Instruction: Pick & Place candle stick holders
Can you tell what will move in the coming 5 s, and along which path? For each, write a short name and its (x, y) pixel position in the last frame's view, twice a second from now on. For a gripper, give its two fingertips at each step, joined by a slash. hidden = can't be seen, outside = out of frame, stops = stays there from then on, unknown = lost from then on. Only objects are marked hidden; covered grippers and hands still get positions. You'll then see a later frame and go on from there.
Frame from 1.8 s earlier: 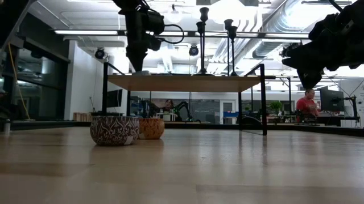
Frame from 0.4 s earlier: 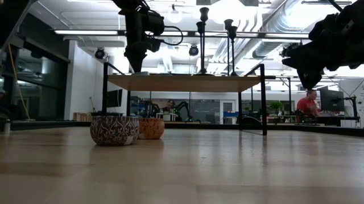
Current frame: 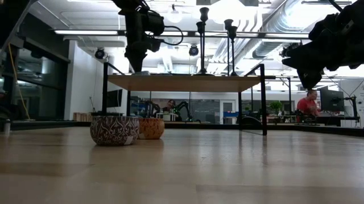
robot's left gripper: (139, 75)/(139, 75) (139, 75)/(139, 75) (137, 74)/(138, 74) (131, 60)/(132, 60) (129, 44)/(128, 42) (105, 31)/(104, 28) (91, 56)/(95, 53) (105, 92)/(109, 90) (111, 112)/(119, 110) (103, 126)/(114, 125) (100, 126)/(110, 126)

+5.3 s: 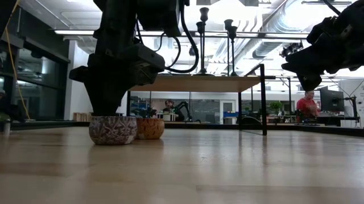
brown and white patterned candle holder: (113, 130) (111, 127) (115, 105) (121, 78) (126, 52) (130, 32) (133, 42) (132, 50) (131, 54) stops
robot's left gripper: (103, 125)/(106, 125) (103, 125)/(103, 125) (107, 107)/(107, 107) (113, 78)/(113, 78) (110, 48)/(110, 48) (124, 36)/(124, 36) (128, 46)/(128, 46) (129, 53)/(129, 53) (128, 56)/(128, 56) stops

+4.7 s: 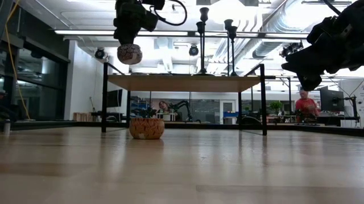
brown and white patterned candle holder: (130, 54) (130, 56) (130, 57) (128, 58) (128, 62) (131, 67) (133, 70) stops
robot's left gripper: (128, 56)/(128, 56) (130, 57)/(130, 57) (130, 58)/(130, 58) (129, 58)/(129, 58) (128, 62)/(128, 62) (129, 65)/(129, 65) (132, 70)/(132, 70) (131, 71)/(131, 71) (131, 71)/(131, 71) (130, 73)/(130, 73) (132, 73)/(133, 73)

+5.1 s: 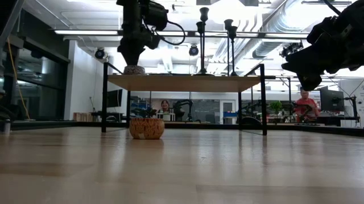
robot's left gripper: (132, 73)/(133, 72) (132, 66)/(134, 65) (123, 52)/(125, 50) (124, 41)/(124, 38) (120, 23)/(114, 17) (120, 46)/(112, 40) (129, 73)/(122, 70) (142, 76)/(137, 73) (148, 80)/(142, 78) (143, 82)/(138, 81) (138, 87)/(133, 86)

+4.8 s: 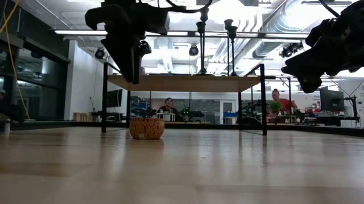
robot's left gripper: (137, 84)/(132, 82) (143, 92)/(138, 92) (144, 104)/(139, 105) (146, 109)/(142, 112) (146, 115)/(141, 117) (145, 119)/(140, 122) (145, 122)/(140, 126) (146, 122)/(140, 126) (147, 122)/(142, 126) (146, 126)/(142, 130) (152, 113)/(148, 116)

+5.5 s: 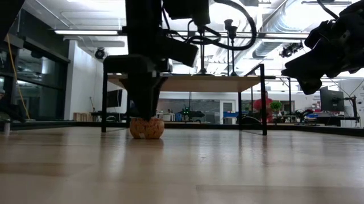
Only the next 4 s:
orange patterned candle holder: (147, 128) (147, 128) (146, 128) (146, 128) (144, 126) (145, 116) (146, 121) (147, 129) (147, 129)
robot's left gripper: (152, 116)/(148, 120) (153, 114)/(149, 118) (148, 118)/(142, 121) (144, 120)/(141, 123) (141, 122)/(141, 122) (136, 108)/(136, 108) (137, 76)/(137, 76) (133, 107)/(128, 106) (156, 109)/(149, 113)

